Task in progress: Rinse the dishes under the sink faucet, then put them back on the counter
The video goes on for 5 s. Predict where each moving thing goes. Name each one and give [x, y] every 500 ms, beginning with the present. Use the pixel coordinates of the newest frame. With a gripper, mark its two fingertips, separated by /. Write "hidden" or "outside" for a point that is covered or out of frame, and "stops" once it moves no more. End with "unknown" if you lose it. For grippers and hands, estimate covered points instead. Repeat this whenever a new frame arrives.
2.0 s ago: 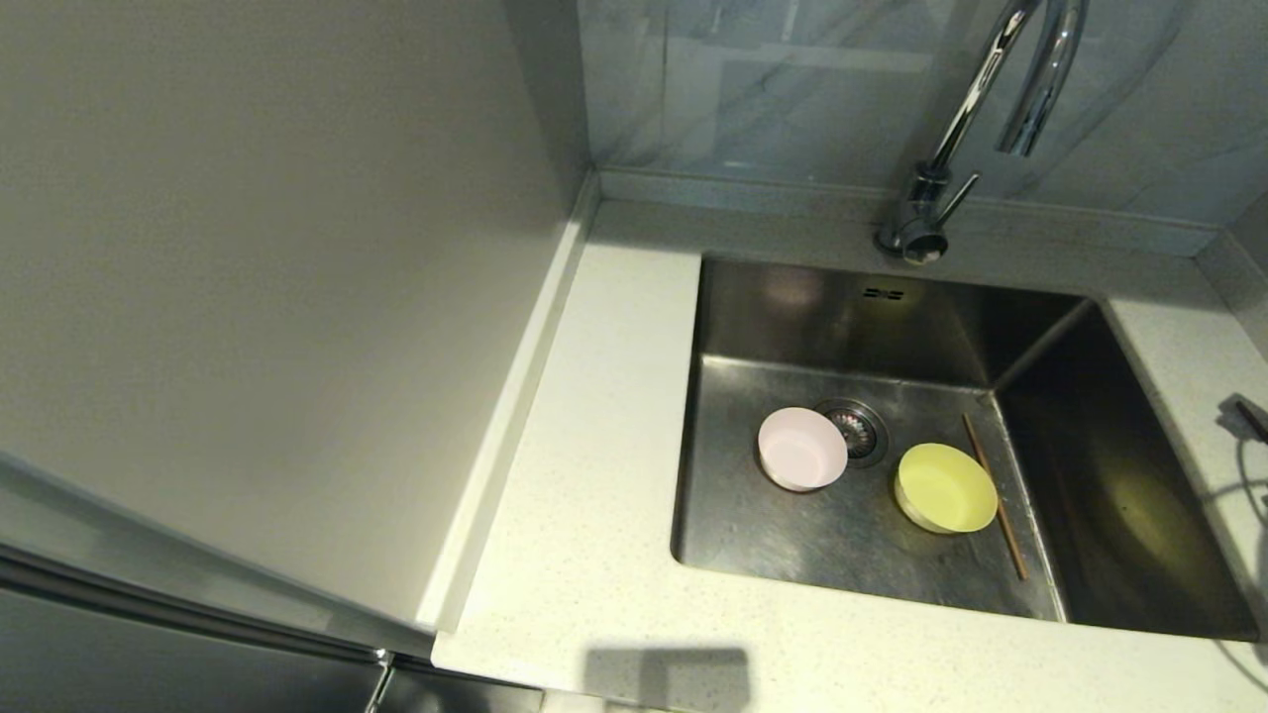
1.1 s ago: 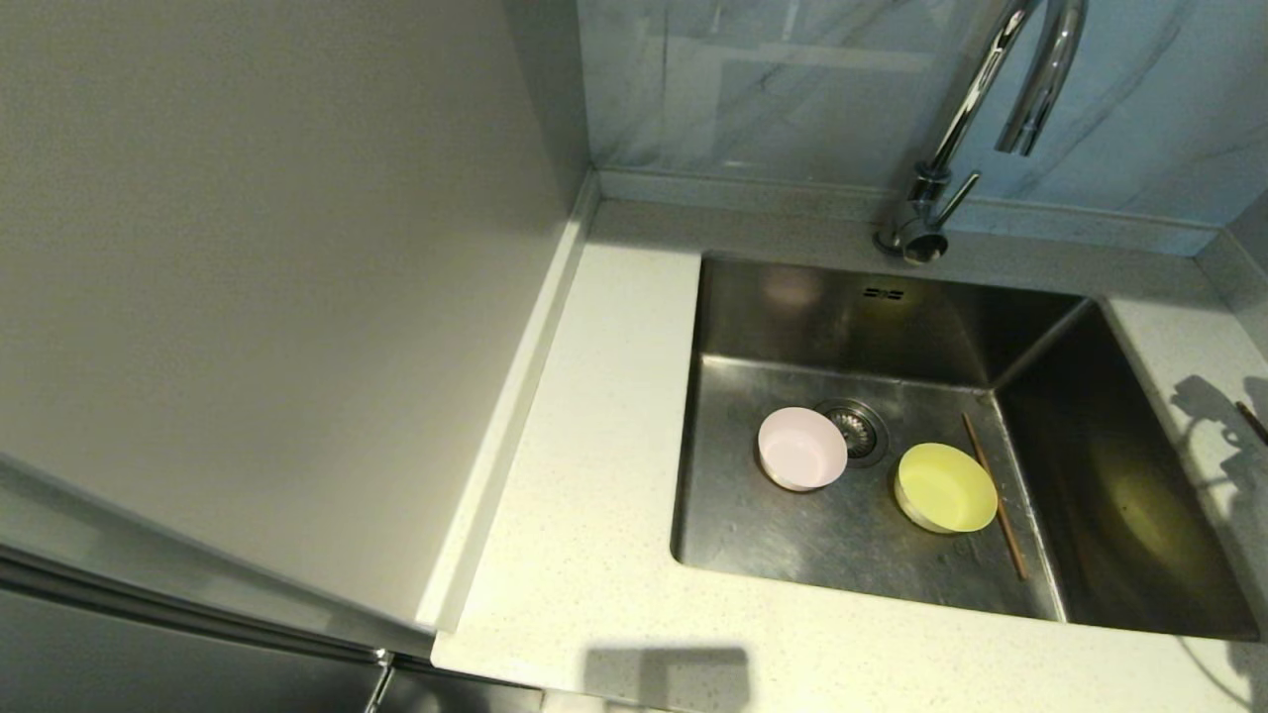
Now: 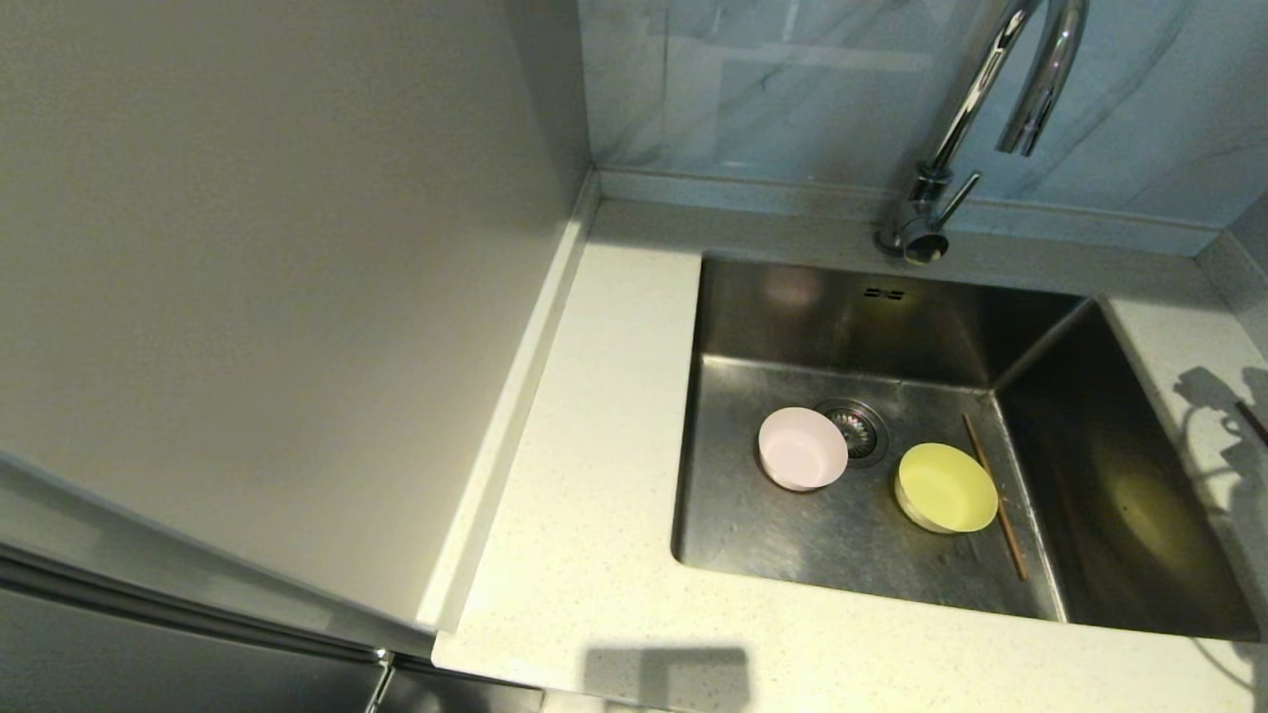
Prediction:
chrome faucet handle: [939, 226] [933, 224] [1004, 242] [1064, 257] [1057, 256] [1003, 249] [949, 241] [914, 234] [918, 229] stops
robot's right gripper: outside outside [1253, 454]/outside [1243, 451]/outside [1239, 447]/outside [1246, 445]/outside [1248, 450]/outside [1250, 452]/outside [1254, 452]/outside [1252, 449]/outside [1250, 440]/outside

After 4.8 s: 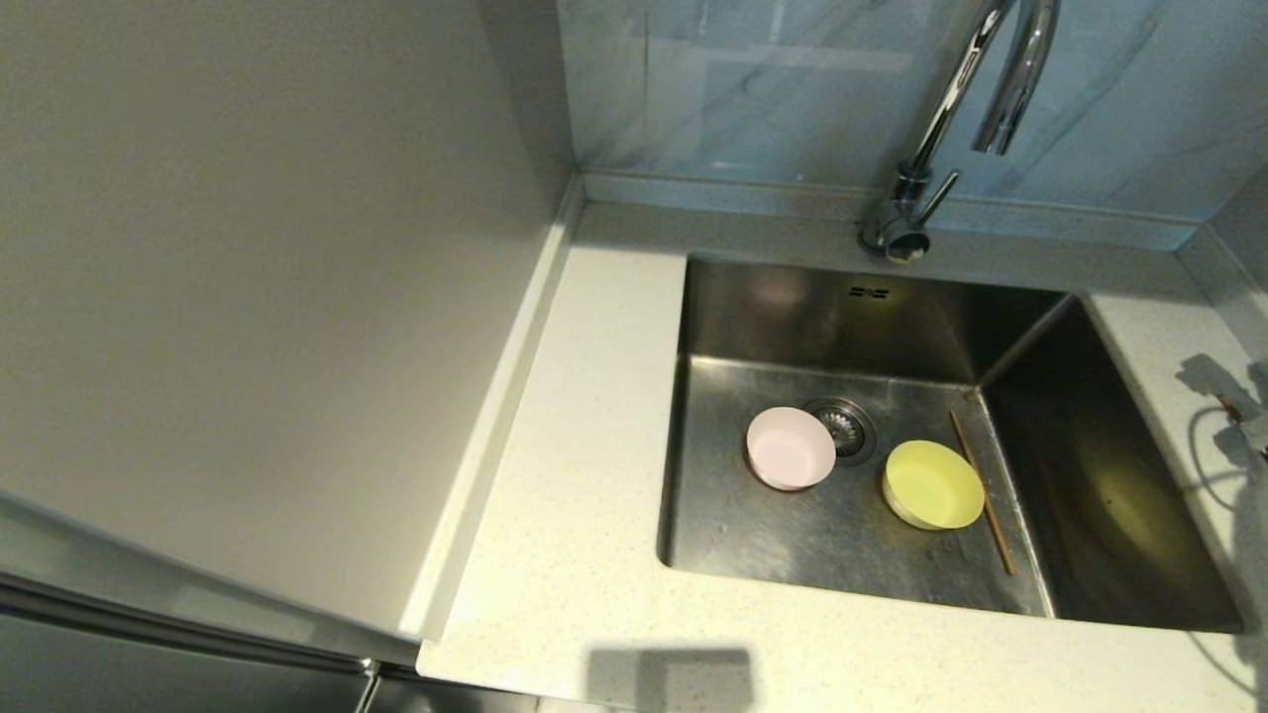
robot's right gripper: [1250, 439]/outside [1257, 443]/outside [1264, 448]/outside outside outside outside [1249, 462]/outside [1239, 459]/outside [1233, 467]/outside [1231, 476]/outside [1227, 482]/outside

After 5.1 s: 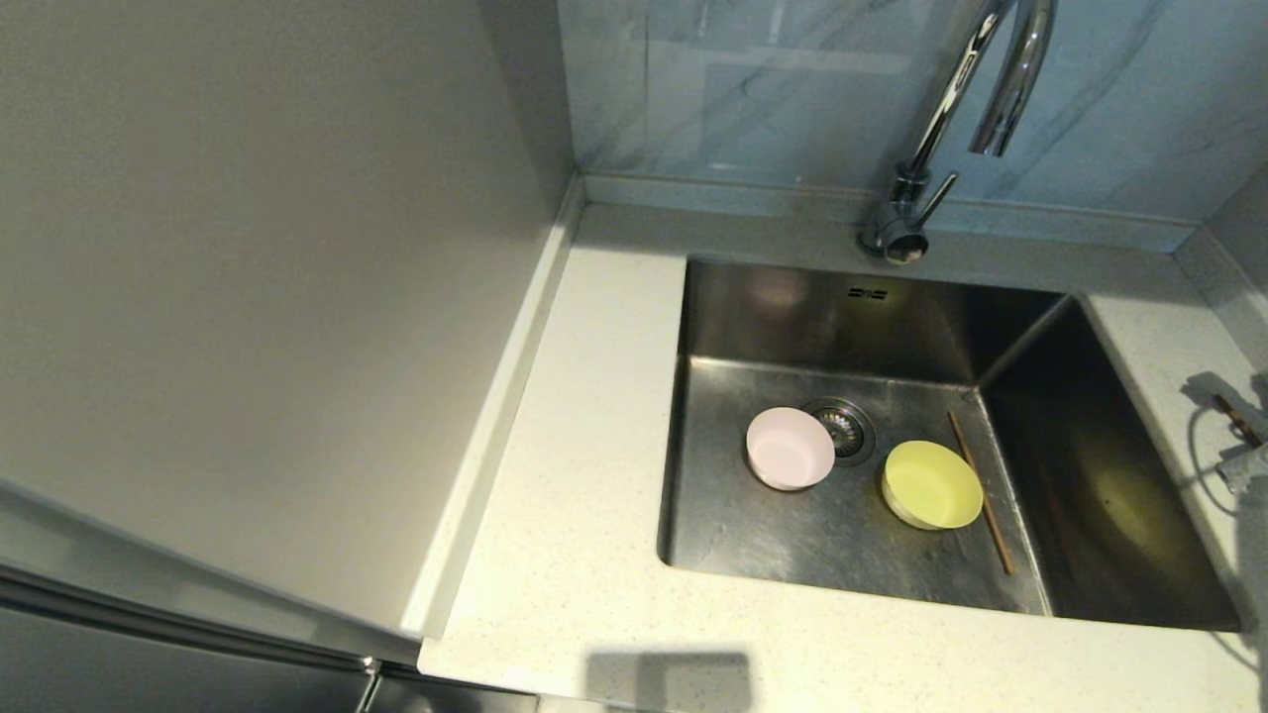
wooden chopstick: [1246, 430] [1243, 432] [1241, 435] [1239, 435] [1236, 415] [1233, 395] [1180, 443] [1085, 477] [1054, 505] [1015, 479] [983, 470]
robot's right gripper: [1227, 482]/outside [1231, 486]/outside [1261, 478]/[1264, 477] [1263, 470]/[1266, 469] outside [1255, 425]/[1258, 424] [1149, 430]/[1151, 429] [1034, 442]/[1036, 440] [1000, 463]/[1003, 461] [977, 442]/[980, 441] [945, 431]/[948, 430]

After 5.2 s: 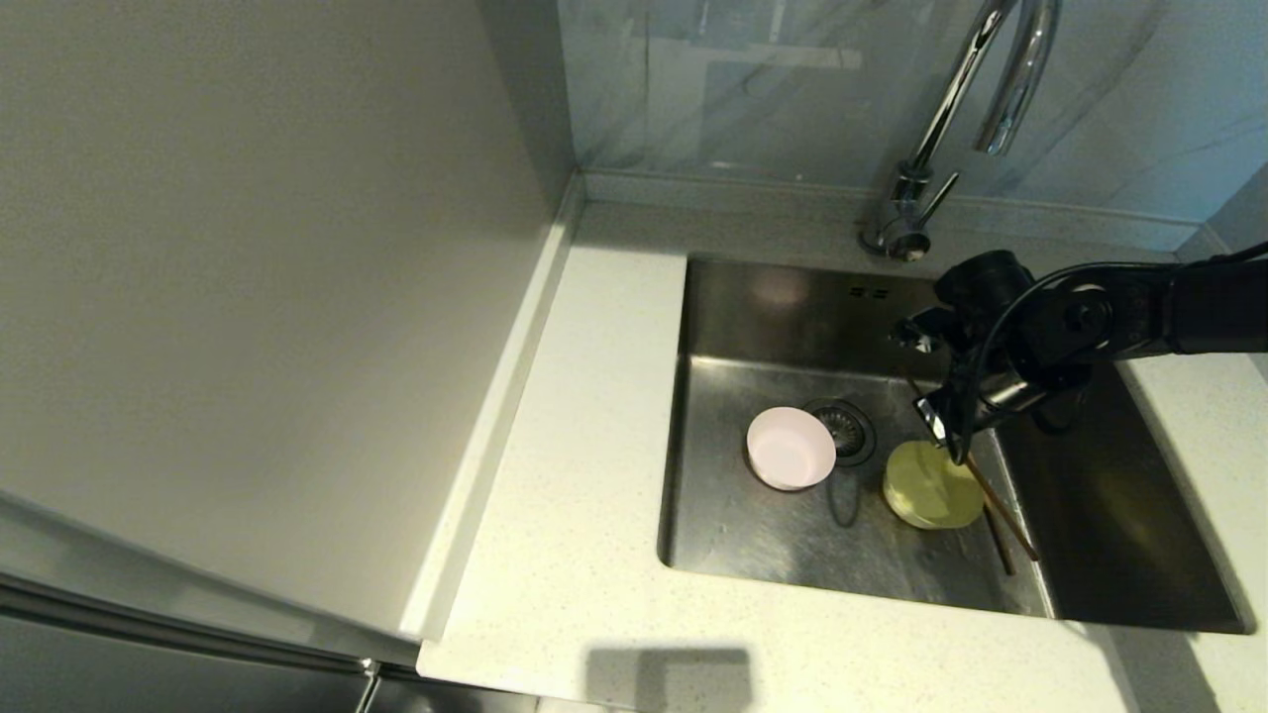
wooden chopstick: [971, 467] [967, 501] [981, 500] stops
robot's right gripper: [941, 433]/[944, 432] [926, 442]/[965, 425] [953, 415]/[1023, 391] [1051, 325]/[1102, 315] [1079, 260]/[1082, 260] [1040, 259]/[1042, 261] [1010, 180]/[1011, 182] [980, 168]/[980, 170] [958, 171]/[958, 173] [935, 176]/[935, 178] [945, 198]/[945, 200]

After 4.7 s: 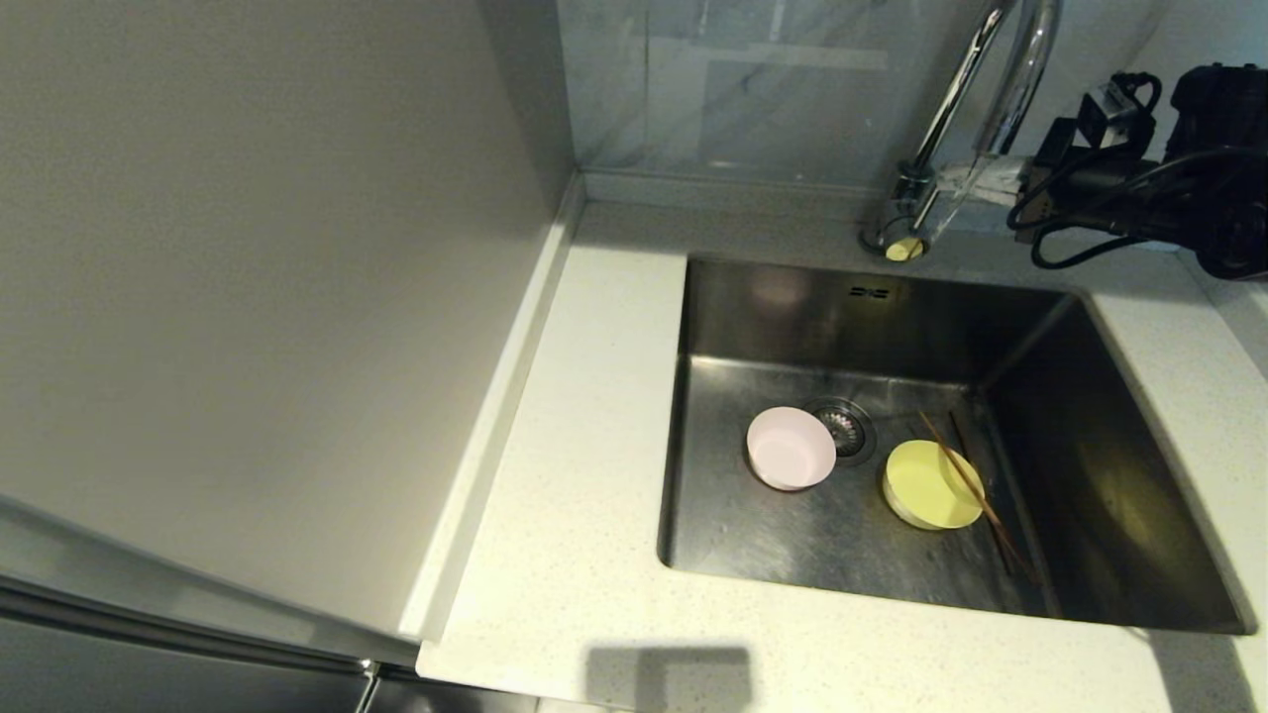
robot's right gripper: [932, 183]/[932, 185] [952, 197]/[952, 198] [988, 241]/[990, 242] [1125, 218]/[1127, 218] outside outside outside outside outside outside outside

